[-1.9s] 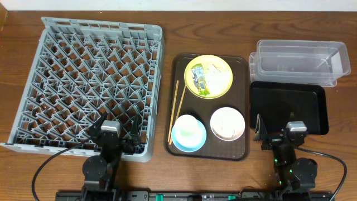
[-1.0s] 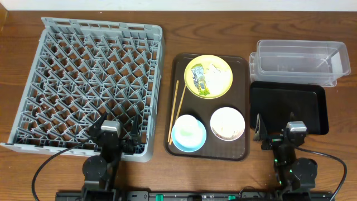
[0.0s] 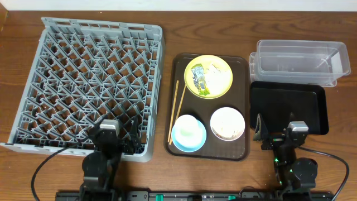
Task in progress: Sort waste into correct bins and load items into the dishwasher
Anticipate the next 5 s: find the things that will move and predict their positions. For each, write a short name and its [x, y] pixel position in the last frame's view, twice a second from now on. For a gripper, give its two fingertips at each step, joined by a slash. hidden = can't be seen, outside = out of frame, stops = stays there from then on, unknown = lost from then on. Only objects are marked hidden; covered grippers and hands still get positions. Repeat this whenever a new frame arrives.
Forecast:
green and yellow snack wrapper: [200, 79] [200, 79] [200, 79] [200, 79] [200, 79] [209, 78] [258, 69] hidden [293, 61] stops
crumpled white napkin: [216, 78] [216, 78] [216, 78] [216, 78] [216, 78] [216, 78] [216, 78] [216, 78] [216, 78] [220, 68] [239, 64]
robot's left gripper: [107, 116]/[135, 118] [102, 120]/[132, 121] [101, 125]/[131, 124] stops
robot's right gripper: [260, 115]/[289, 114] [257, 101]/[287, 98] [235, 82]/[261, 73] [204, 69]/[221, 62] [191, 84]/[205, 79] [201, 83]/[201, 83] [267, 53]/[267, 53] [273, 44]/[292, 56] [214, 63]/[235, 61] [214, 85]/[221, 84] [260, 48]/[261, 48]

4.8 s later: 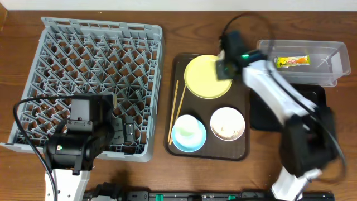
crumpled white napkin: [223, 63] [264, 65] [288, 66] hidden [288, 66] stops
pale pink bowl: [228, 123] [228, 123] [228, 123] [228, 123] [228, 123] [229, 126] [238, 119] [251, 106] [263, 97] [271, 102] [276, 101]
rice and food scraps: [228, 125] [228, 125] [228, 125] [228, 125] hidden hidden hidden hidden [266, 104] [275, 112] [280, 117]
robot's right gripper: [226, 71]/[226, 71] [291, 51]/[295, 53] [275, 55]/[295, 62] [233, 111]/[249, 107] [210, 136]/[223, 129] [214, 140]/[218, 137] [214, 129]/[214, 129] [231, 96]/[231, 96] [256, 91]/[256, 91] [268, 96]/[268, 96] [278, 93]/[278, 93]

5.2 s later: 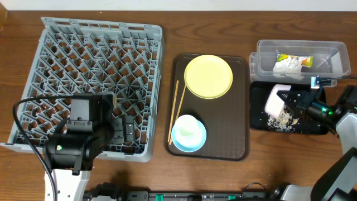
pale pink bowl: [278, 100] [288, 100] [299, 100] [304, 101] [286, 99] [285, 98] [270, 91] [244, 81] [219, 72] [213, 74] [207, 76]
rice and food scraps: [281, 119] [283, 118] [285, 117] [288, 117] stops
robot's right gripper: [279, 93]/[279, 93] [287, 92]/[287, 92] [306, 92]/[306, 92] [311, 94]/[311, 94] [293, 90]/[293, 90] [290, 90]/[290, 90] [287, 89]/[287, 89] [247, 76]/[247, 76] [206, 81]/[206, 81] [199, 86]/[201, 84] [197, 88]/[205, 82]

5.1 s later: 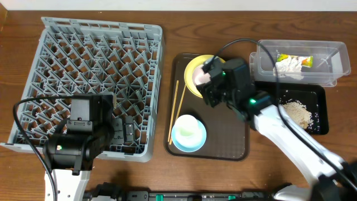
white cup: [187, 127] [187, 127] [187, 127] [192, 127] [200, 110] [206, 89] [200, 92] [201, 92] [182, 90] [158, 88] [134, 86]
robot's left gripper: [101, 126]/[131, 125] [101, 126]/[131, 125] [101, 126]/[131, 125] [101, 126]/[131, 125] [118, 116]/[146, 118] [164, 92]/[177, 96] [190, 90]/[196, 95] [202, 94]/[206, 99] [203, 95]/[206, 99] [200, 90]/[205, 95] [133, 94]/[148, 92]
robot's right gripper: [197, 88]/[209, 80] [196, 115]/[207, 110] [195, 124]/[203, 121] [197, 127]/[197, 127] [220, 95]/[220, 95] [212, 86]/[212, 86] [206, 88]/[206, 88] [206, 89]/[206, 89] [207, 89]/[207, 89] [211, 87]/[212, 86] [226, 89]/[231, 89]

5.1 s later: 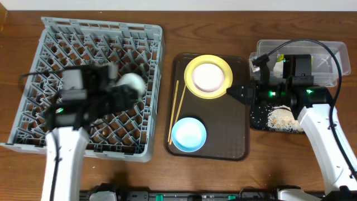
white cup: [129, 86] [105, 107] [104, 114] [104, 121] hidden [104, 121] stops
light blue bowl: [189, 135] [189, 135] [189, 135] [189, 135] [189, 135] [189, 135] [189, 135] hidden [140, 82] [118, 71] [112, 70]
robot's left gripper: [115, 99]/[131, 96] [91, 119]/[108, 113] [93, 125]/[110, 119] [88, 121]/[114, 112] [134, 105]/[161, 110] [188, 123]/[209, 137] [199, 140]/[202, 142] [199, 115]/[200, 115] [146, 78]/[147, 78] [117, 63]/[117, 63] [111, 64]/[111, 64]
robot's right gripper: [228, 92]/[233, 92] [239, 101]/[243, 102] [239, 102]/[245, 102] [241, 99]/[257, 98] [258, 102]/[284, 105] [269, 102]/[297, 110] stops

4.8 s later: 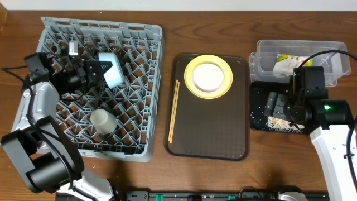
pale pink bowl: [208, 78] [208, 78] [208, 78] [208, 78] [208, 78] [208, 78] [208, 78] [208, 78] [208, 78] hidden [214, 71]
light blue bowl: [112, 70] [112, 70] [113, 71] [110, 75] [109, 78] stops
robot's left gripper: [111, 64]/[111, 64] [111, 64]/[111, 64] [113, 65]/[113, 65] [106, 70]/[107, 68] [92, 81]/[94, 74] [95, 76]/[112, 70] [147, 61]/[173, 67] [198, 68]/[218, 82] [207, 87]/[218, 96] [211, 87]/[213, 89] [214, 83]/[214, 84]
robot's right gripper: [270, 105]/[297, 112] [270, 105]/[297, 112] [269, 105]/[297, 112] [269, 106]/[297, 113] [269, 106]/[297, 113] [269, 105]/[297, 113] [274, 106]/[303, 116] stops

